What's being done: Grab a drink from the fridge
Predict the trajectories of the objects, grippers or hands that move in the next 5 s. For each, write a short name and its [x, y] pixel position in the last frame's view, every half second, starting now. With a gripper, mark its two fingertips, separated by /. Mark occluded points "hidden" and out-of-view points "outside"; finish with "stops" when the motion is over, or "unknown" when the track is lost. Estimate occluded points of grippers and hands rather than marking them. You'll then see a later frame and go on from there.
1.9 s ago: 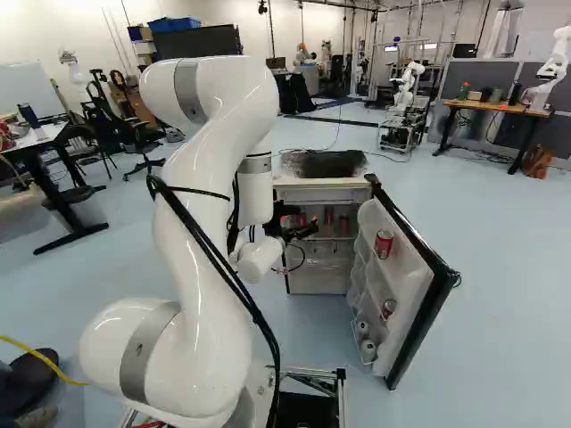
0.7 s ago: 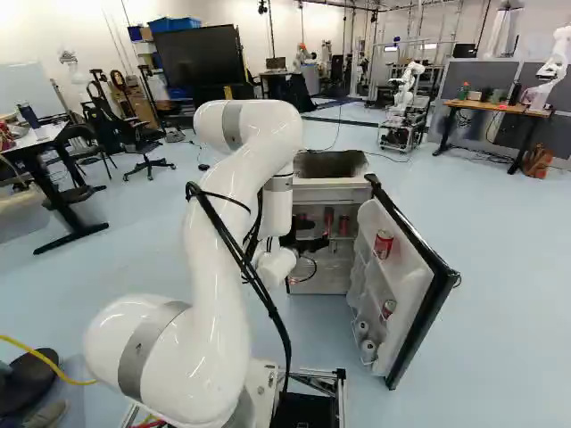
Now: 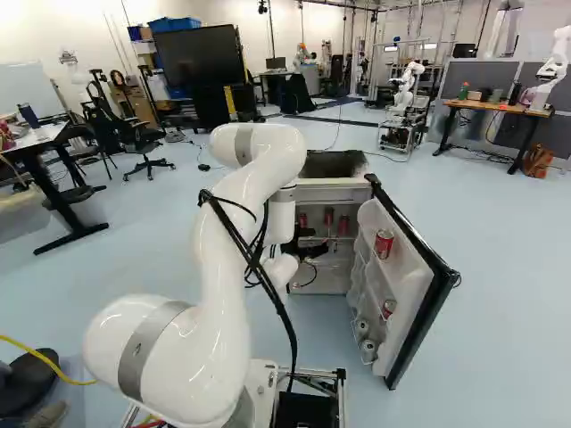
black robot gripper: [310, 243]/[328, 248] [310, 246]/[327, 251] [312, 245]/[331, 250] [315, 244]/[335, 248] [317, 238]/[336, 241] [321, 234]/[339, 238] [326, 233]/[343, 236] [331, 232]/[348, 235] [334, 230]/[352, 234] stops

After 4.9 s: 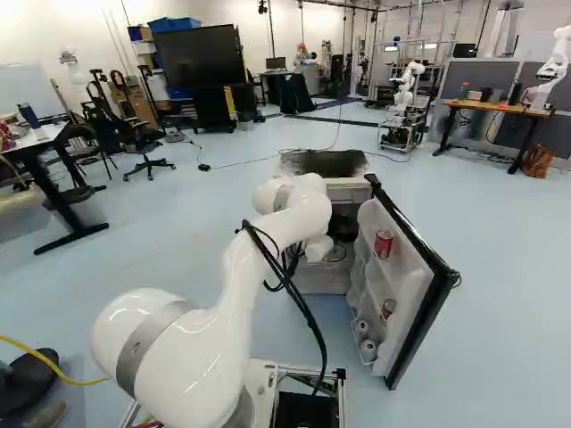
red soda can: [344, 225] [344, 225] [344, 225] [344, 225] [343, 225] [339, 223] [333, 221] [326, 219] [316, 216] [306, 214] [297, 211]
black robot gripper: [337, 227]/[355, 231] [337, 227]/[354, 231] [338, 227]/[353, 231] [338, 227]/[350, 230] [338, 227]/[349, 230] [334, 226]/[346, 229] [327, 224]/[340, 228] [320, 222]/[332, 227] [311, 221]/[324, 225] [301, 219]/[315, 224] [292, 217]/[307, 221]

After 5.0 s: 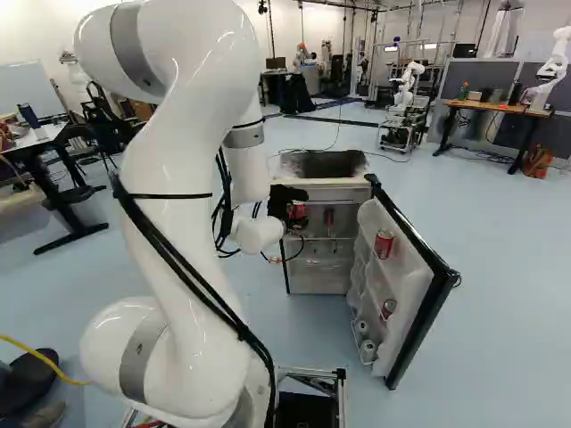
red soda can: [297, 211] [295, 207] [293, 202] [293, 195] [293, 188] [294, 182] [294, 176] [296, 176] [299, 173] [301, 169] [304, 167]
black robot gripper: [292, 217]/[307, 221] [290, 212]/[305, 216] [288, 206]/[304, 210] [287, 199]/[304, 204] [287, 193]/[304, 197] [288, 187]/[304, 192] [289, 182]/[305, 186] [291, 182]/[306, 186] [293, 178]/[309, 183] [296, 174]/[311, 178] [299, 171]/[314, 175]

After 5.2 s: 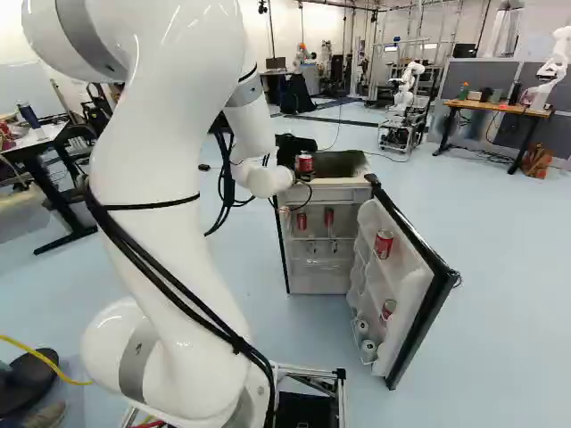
black robot gripper: [300, 170]/[315, 174] [301, 170]/[316, 173] [301, 169]/[317, 173] [300, 169]/[323, 173] [306, 169]/[329, 174] [318, 169]/[338, 175] [331, 169]/[348, 177] [349, 174]/[363, 183] [367, 180]/[378, 191] [381, 192]/[387, 205] [396, 203]/[399, 215]

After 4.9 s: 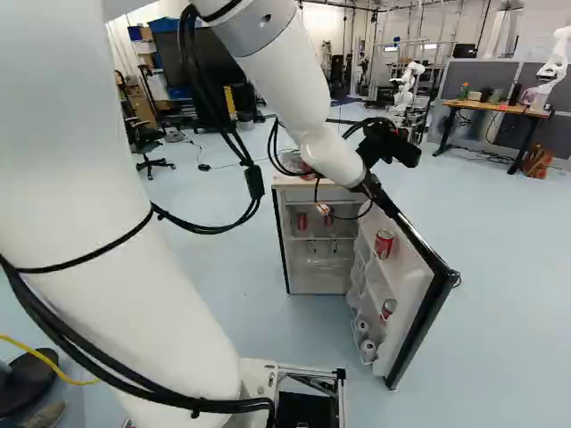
black mini fridge door: [399, 282] [399, 282] [399, 282] [399, 282] [399, 282] [399, 282] [396, 282] [380, 284] [365, 286] [350, 285] [336, 274]
black robot gripper: [393, 202]/[395, 215] [410, 206]/[413, 217] [428, 209]/[431, 219] [444, 218]/[446, 229] [458, 229]/[460, 240] [465, 238]/[467, 250] [461, 244]/[462, 256] [446, 249]/[446, 261] [431, 254]/[430, 265] [416, 257]/[414, 269] [396, 256]/[395, 268]

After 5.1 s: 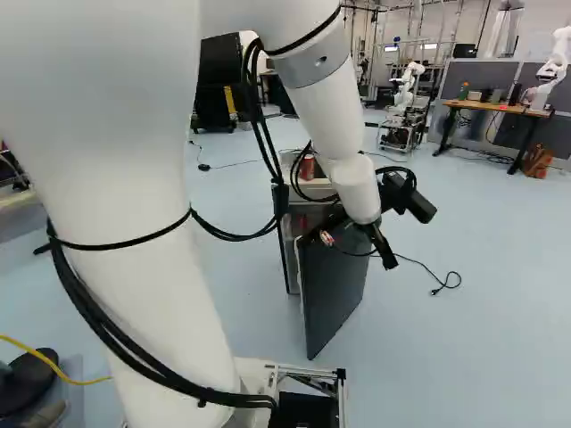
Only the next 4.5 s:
black mini fridge door: [333, 272] [326, 260] [323, 252] [325, 245] [326, 241] stops
black robot gripper: [393, 256]/[391, 267] [375, 255]/[375, 267] [361, 253]/[365, 265] [347, 248]/[355, 259] [330, 241]/[345, 250] [310, 231]/[330, 240] [293, 223]/[316, 230] [289, 215]/[312, 221] [291, 209]/[314, 214] [293, 202]/[316, 207]

